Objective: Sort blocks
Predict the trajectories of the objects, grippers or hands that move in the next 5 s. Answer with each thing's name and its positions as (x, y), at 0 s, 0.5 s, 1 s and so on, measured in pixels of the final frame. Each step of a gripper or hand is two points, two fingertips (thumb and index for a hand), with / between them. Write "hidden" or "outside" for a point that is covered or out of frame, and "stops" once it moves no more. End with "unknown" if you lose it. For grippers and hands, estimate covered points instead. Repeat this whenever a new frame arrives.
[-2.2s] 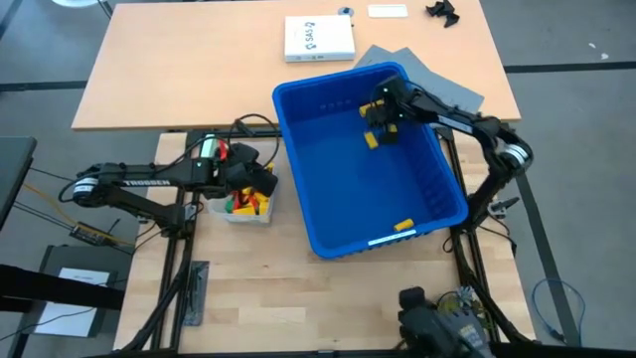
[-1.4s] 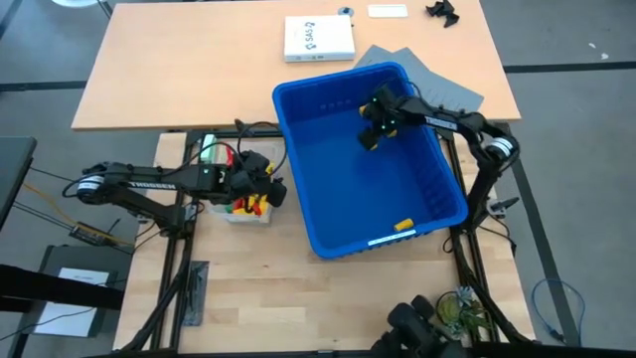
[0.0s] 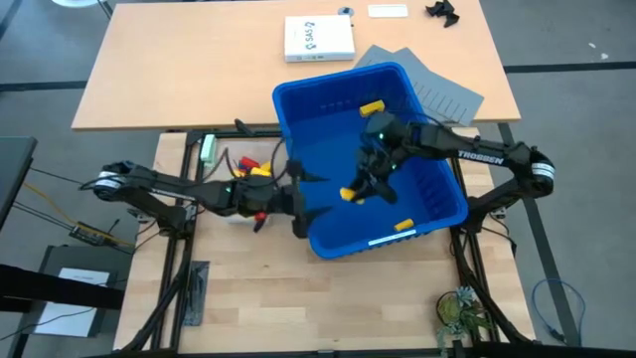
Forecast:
yellow rectangular block: (352, 196) (351, 210) (351, 212) hidden hidden hidden hidden hidden hidden hidden hidden
short yellow block: (366, 110) (366, 110) (366, 110) hidden hidden (366, 110) (366, 110) hidden hidden (354, 127) (350, 130)
robot's left gripper: (329, 180)/(331, 207) (353, 206)/(352, 228) (354, 208)/(354, 216) (332, 187)/(334, 192) (267, 170)/(270, 173) (244, 171)/(252, 175) (249, 170)/(258, 175) (250, 170)/(258, 176) (255, 169)/(264, 175) stops
robot's right gripper: (351, 199)/(348, 193) (351, 216)/(347, 210) (352, 217)/(347, 210) (355, 178)/(351, 162) (362, 130)/(369, 113) (363, 119)/(373, 110) (359, 109)/(369, 102) (361, 115)/(371, 107) (346, 128)/(354, 119) (348, 132)/(355, 123) (347, 136)/(350, 130)

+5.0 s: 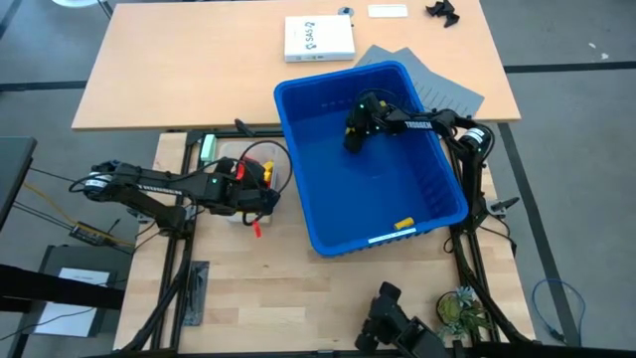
short yellow block: (350, 130) (347, 159) (345, 188) (340, 205) (331, 201) (324, 199) hidden hidden hidden hidden hidden
robot's left gripper: (256, 170)/(264, 176) (285, 168)/(291, 178) (333, 190)/(335, 213) (343, 199)/(345, 221) (343, 204)/(344, 218) (320, 184)/(324, 195) (244, 165)/(252, 172) (234, 160)/(247, 169) (240, 162)/(255, 173) (247, 160)/(262, 171) (248, 160)/(263, 170)
robot's right gripper: (347, 136)/(350, 130) (344, 146)/(345, 140) (352, 201)/(347, 195) (342, 217)/(337, 211) (335, 216)/(330, 211) (340, 177)/(334, 160) (348, 125)/(355, 107) (360, 115)/(366, 100) (371, 103)/(377, 95) (368, 115)/(371, 110) (350, 127)/(354, 121)

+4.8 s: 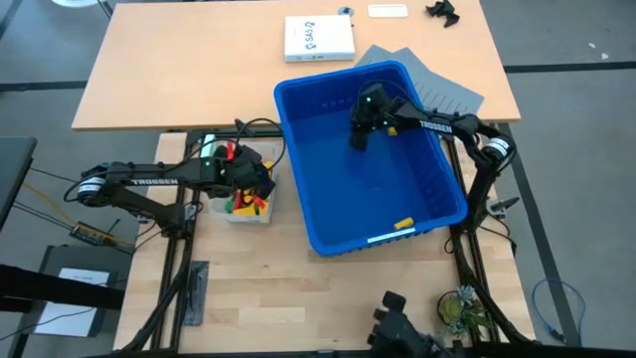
yellow arch block: hidden hidden hidden (354, 130) (349, 166) (344, 203) (340, 215) (333, 201) (291, 179) (246, 210) (246, 212)
robot's left gripper: (248, 160)/(262, 171) (250, 159)/(264, 170) (250, 159)/(264, 170) (256, 159)/(271, 171) (302, 165)/(307, 186) (337, 193)/(337, 214) (343, 211)/(341, 226) (336, 201)/(337, 211) (289, 163)/(296, 171) (240, 166)/(249, 172) (235, 169)/(252, 179)
robot's right gripper: (349, 130)/(351, 125) (355, 132)/(366, 124) (353, 137)/(365, 131) (352, 141)/(357, 136) (345, 167)/(344, 161) (350, 215)/(346, 210) (345, 225)/(341, 220) (348, 209)/(340, 197) (359, 136)/(366, 119) (367, 128)/(374, 110) (386, 114)/(386, 97)

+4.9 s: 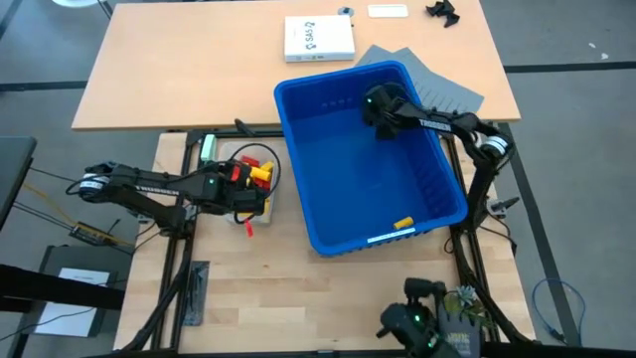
yellow cylinder block: hidden hidden (391, 141) (391, 141) (391, 141) (391, 141) (391, 141) hidden hidden (330, 189) (327, 193)
yellow rectangular block: hidden hidden (385, 127) hidden (352, 154) (352, 154) (352, 154) (352, 154) hidden hidden hidden
gloved hand: (431, 326)/(440, 303) (423, 325)/(428, 302) (415, 324)/(416, 301) (420, 319)/(425, 295) (422, 325)/(426, 302) (429, 331)/(435, 312) (434, 332)/(443, 317) (433, 333)/(442, 320) outside outside outside
robot's left gripper: (236, 169)/(252, 178) (236, 170)/(253, 180) (244, 169)/(260, 181) (246, 169)/(262, 181) (251, 169)/(267, 181) (255, 169)/(271, 180) (256, 168)/(272, 180) (263, 167)/(279, 177) (308, 175)/(314, 197) (328, 183)/(334, 202) (331, 185)/(336, 199)
robot's right gripper: (385, 116)/(388, 99) (389, 119)/(386, 103) (356, 124)/(357, 107) (382, 122)/(381, 105) (368, 131)/(368, 115) (385, 146)/(384, 129) (393, 151)/(390, 135) (388, 148)/(387, 141) (359, 166)/(358, 159) (334, 194)/(330, 188) (326, 205)/(322, 199)

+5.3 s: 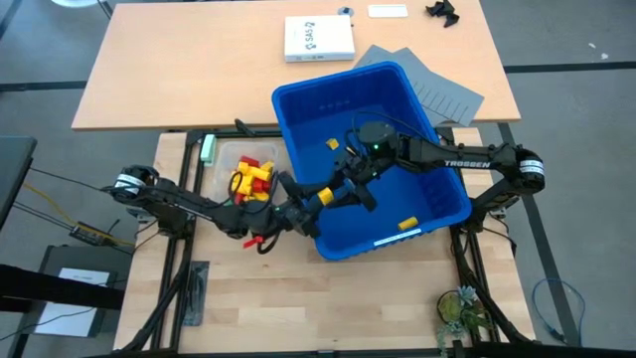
yellow cylinder block: (325, 196) (300, 177) hidden hidden hidden hidden hidden hidden (241, 177) (241, 177) hidden
yellow rectangular block: (352, 154) (352, 154) (352, 154) (352, 154) (352, 154) (351, 153) (349, 156) (342, 173) (340, 205) (340, 211) (303, 202)
robot's left gripper: (330, 186)/(334, 195) (303, 170)/(309, 179) (241, 169)/(249, 175) (235, 163)/(257, 177) (238, 163)/(261, 176) (239, 163)/(262, 176) (254, 162)/(273, 181) (299, 169)/(309, 197) (329, 190)/(328, 222) (341, 201)/(339, 226) (341, 211)/(340, 216)
robot's right gripper: (327, 207)/(320, 195) (330, 179)/(323, 164) (325, 161)/(319, 144) (338, 138)/(346, 124) (347, 154)/(359, 144) (348, 161)/(358, 153) (352, 159)/(356, 154) (343, 179)/(343, 174) (343, 210)/(340, 204) (343, 216)/(339, 210) (342, 216)/(337, 208)

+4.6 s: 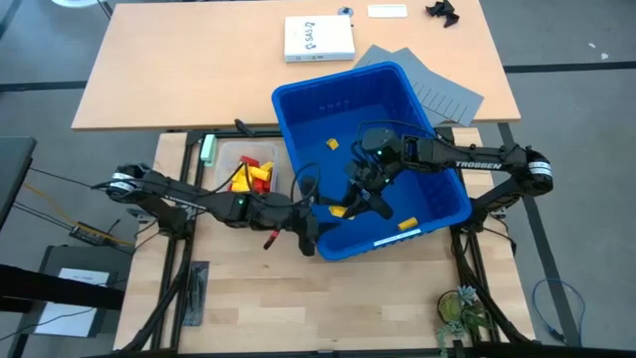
yellow rectangular block: (340, 212) (294, 199) (249, 187) hidden hidden hidden hidden hidden hidden (240, 184) hidden
small yellow block: (332, 143) (332, 143) (332, 143) (332, 143) hidden (332, 142) (333, 141) (331, 154) (331, 187) (331, 199) (316, 186)
robot's left gripper: (341, 203)/(340, 224) (340, 207)/(339, 212) (295, 186)/(297, 190) (242, 172)/(249, 177) (235, 165)/(254, 179) (235, 165)/(254, 179) (238, 166)/(257, 179) (280, 161)/(291, 183) (328, 177)/(329, 201) (342, 196)/(341, 212) (332, 185)/(333, 192)
robot's right gripper: (343, 216)/(339, 210) (341, 213)/(336, 204) (334, 162)/(336, 150) (331, 134)/(338, 124) (329, 141)/(340, 131) (329, 146)/(338, 137) (331, 144)/(336, 139) (329, 153)/(331, 148) (337, 193)/(333, 187) (335, 203)/(331, 197) (341, 203)/(331, 190)

